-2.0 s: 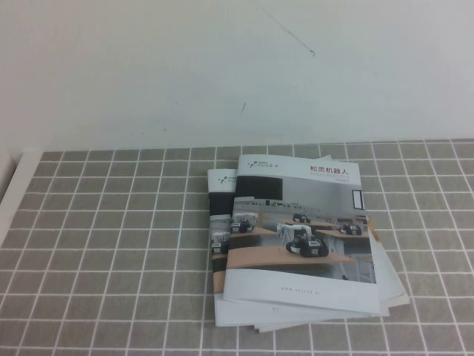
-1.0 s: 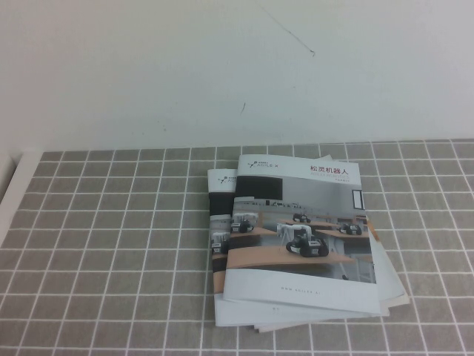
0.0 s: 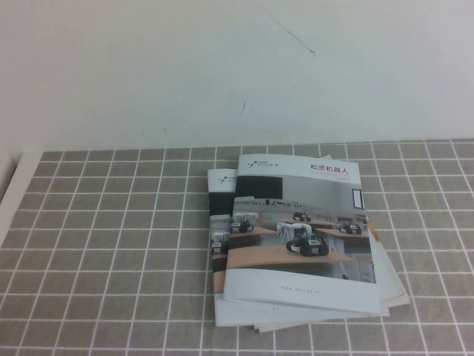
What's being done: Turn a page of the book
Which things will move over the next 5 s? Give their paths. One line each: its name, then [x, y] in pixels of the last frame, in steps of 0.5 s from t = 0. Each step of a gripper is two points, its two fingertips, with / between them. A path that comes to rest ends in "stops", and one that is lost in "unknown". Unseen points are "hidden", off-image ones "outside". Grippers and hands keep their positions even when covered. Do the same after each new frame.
robot's left gripper: outside outside outside outside outside [128, 191]/[128, 191] [186, 238]/[186, 238] [220, 232]/[220, 232] [232, 255]/[232, 255] [232, 260]/[232, 260] [232, 261]/[232, 261]
robot's right gripper: outside outside outside outside outside outside [458, 215]/[458, 215] [409, 212]/[409, 212] [387, 217]/[387, 217] [368, 228]/[382, 226] [355, 252]/[369, 254]

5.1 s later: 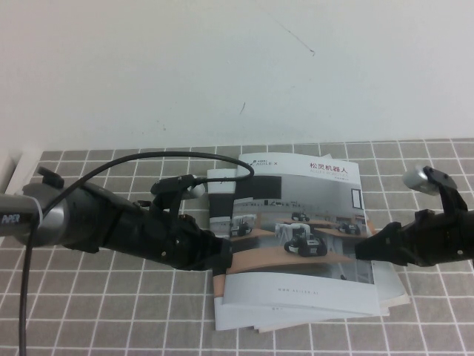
white robot brochure: [300, 234] [300, 234] [300, 234] [300, 234] [300, 234] [300, 234] [299, 233] [293, 227] [293, 228] [295, 231] [295, 231]
robot's right gripper: [357, 252]/[371, 254] [349, 250]/[363, 252] [351, 248]/[366, 249] [351, 246]/[365, 246] [353, 249]/[369, 247] [352, 250]/[367, 248] [353, 253]/[368, 251] [346, 251]/[359, 252] [321, 227]/[328, 229] [355, 235]/[368, 233] [350, 256]/[367, 255]

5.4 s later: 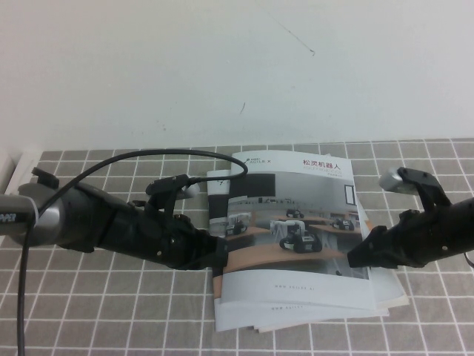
white robot brochure: [295, 231] [290, 227] [283, 221] [276, 208] [269, 203] [263, 198] [275, 206] [292, 217] [293, 217] [293, 217] [285, 213]
robot's left gripper: [232, 263]/[232, 263] [231, 263]/[231, 263] [230, 265]/[230, 265] [230, 265]/[230, 265] [230, 265]/[230, 265] [232, 267]/[232, 267] [235, 269]/[235, 269] [242, 262]/[242, 262] stops
robot's right gripper: [348, 263]/[365, 263] [340, 254]/[356, 255] [327, 257]/[343, 257] [317, 233]/[332, 232] [300, 202]/[311, 203] [291, 194]/[298, 192] [355, 182]/[371, 178] [353, 216]/[370, 212] [347, 228]/[363, 223] [346, 231]/[362, 226] [334, 221]/[348, 218]

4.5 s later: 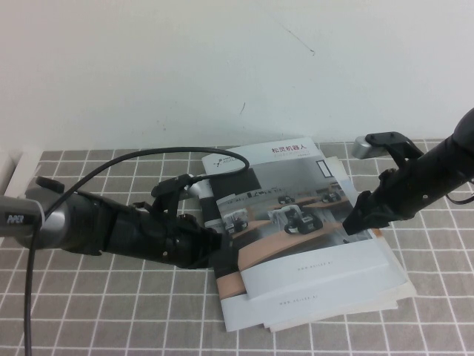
white robot brochure: [293, 217] [285, 213] [282, 204] [286, 201] [285, 202] [283, 202] [281, 202] stops
robot's left gripper: [243, 259]/[243, 259] [243, 259]/[243, 259] [243, 259]/[243, 259] [245, 259]/[245, 259] [249, 256]/[249, 256] [244, 221]/[244, 221] [219, 201]/[219, 201] [293, 297]/[293, 297] [299, 260]/[299, 260] [296, 233]/[296, 233] [258, 225]/[258, 225]
robot's right gripper: [346, 231]/[362, 226] [334, 221]/[348, 218] [314, 203]/[325, 203] [301, 167]/[309, 167] [283, 158]/[289, 159] [260, 161]/[266, 162] [257, 141]/[262, 142] [256, 141]/[261, 143] [250, 144]/[255, 146] [246, 147]/[251, 148] [248, 134]/[254, 135]

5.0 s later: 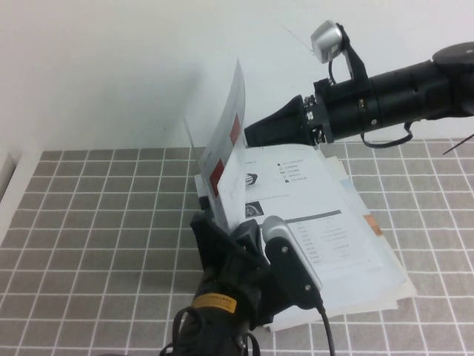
white robot brochure: [280, 205] [248, 200] [220, 214] [224, 226] [224, 232] stops
robot's left gripper: [258, 225]/[258, 225] [241, 226]/[241, 226] [203, 237]/[203, 237] [129, 233]/[129, 233] [117, 227]/[117, 227] [125, 248]/[125, 248] [107, 194]/[107, 194] [26, 206]/[26, 206] outside [85, 279]/[85, 279] [36, 318]/[36, 318]
robot's right gripper: [248, 134]/[254, 135] [309, 150]/[311, 149] [324, 225]/[324, 225] [342, 265]/[342, 265] [334, 277]/[334, 277] [322, 220]/[322, 220] [345, 178]/[345, 178] [464, 97]/[464, 97] outside outside outside

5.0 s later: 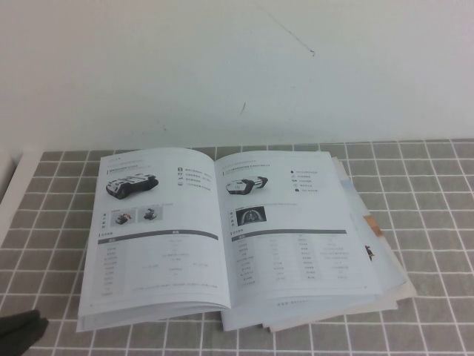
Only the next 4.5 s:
robot's left gripper: [36, 318]/[36, 318] [36, 327]/[36, 327] outside outside outside stops

